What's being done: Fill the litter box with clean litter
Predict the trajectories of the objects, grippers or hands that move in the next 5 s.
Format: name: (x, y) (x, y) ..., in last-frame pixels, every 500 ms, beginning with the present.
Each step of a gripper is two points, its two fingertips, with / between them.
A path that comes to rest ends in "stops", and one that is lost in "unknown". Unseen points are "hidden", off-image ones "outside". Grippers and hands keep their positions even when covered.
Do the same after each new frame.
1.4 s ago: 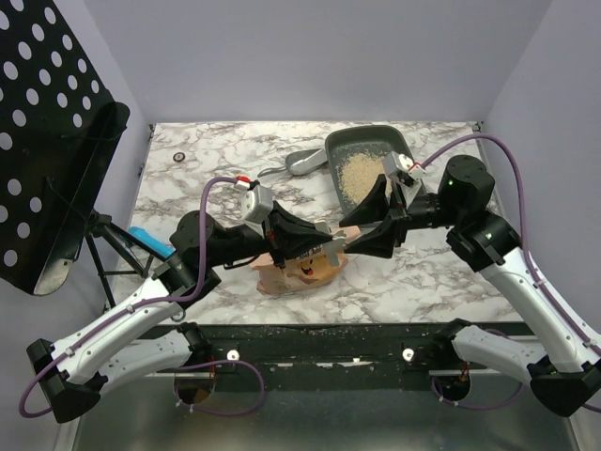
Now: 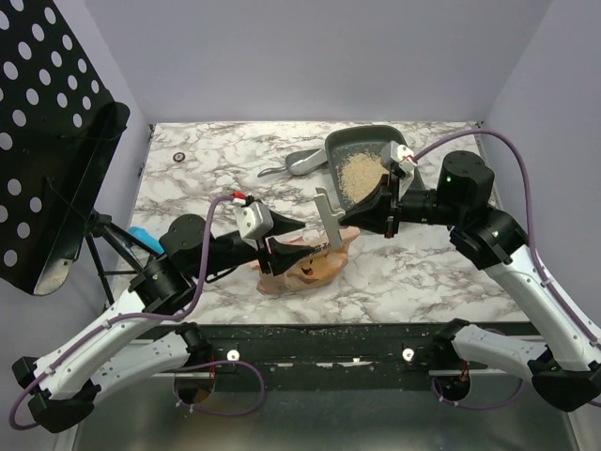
grey sealing clip: (329, 218) (333, 205) (337, 213) (339, 222) (338, 229) (334, 235) (319, 239) (319, 240) (315, 247) (313, 251) (312, 252)
robot's left gripper: (306, 223)/(315, 245) (296, 244)/(302, 254) (289, 254)/(295, 263) (284, 253)/(284, 253) (284, 254)/(284, 254) (284, 254)/(284, 254) (285, 256)/(285, 256) stops
robot's right gripper: (340, 217)/(340, 217) (343, 200)/(343, 200) (344, 212)/(344, 212) (346, 219)/(346, 219) (346, 227)/(346, 227) (342, 229)/(342, 229) (337, 234)/(337, 234) (337, 235)/(337, 235) (331, 243)/(331, 243) (314, 250)/(314, 250) (322, 245)/(322, 245)

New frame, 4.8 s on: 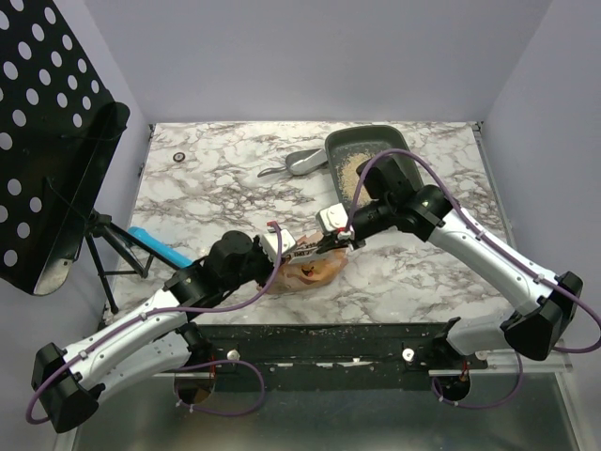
robot's left gripper: (285, 259)/(285, 259) (285, 259)/(285, 259) (285, 259)/(285, 259) (285, 258)/(285, 258) (285, 259)/(285, 259) (285, 259)/(285, 259) (285, 259)/(285, 259) (284, 258)/(284, 258) (283, 253)/(287, 259) (267, 204)/(294, 231) (261, 190)/(293, 213)
robot's right gripper: (317, 248)/(317, 248) (329, 241)/(329, 241) (324, 234)/(324, 234) (319, 235)/(319, 235) (330, 235)/(330, 235) (329, 238)/(329, 238) (326, 247)/(326, 247) (328, 257)/(323, 236) (332, 235)/(337, 198) (352, 200)/(382, 182) (391, 189)/(425, 185)

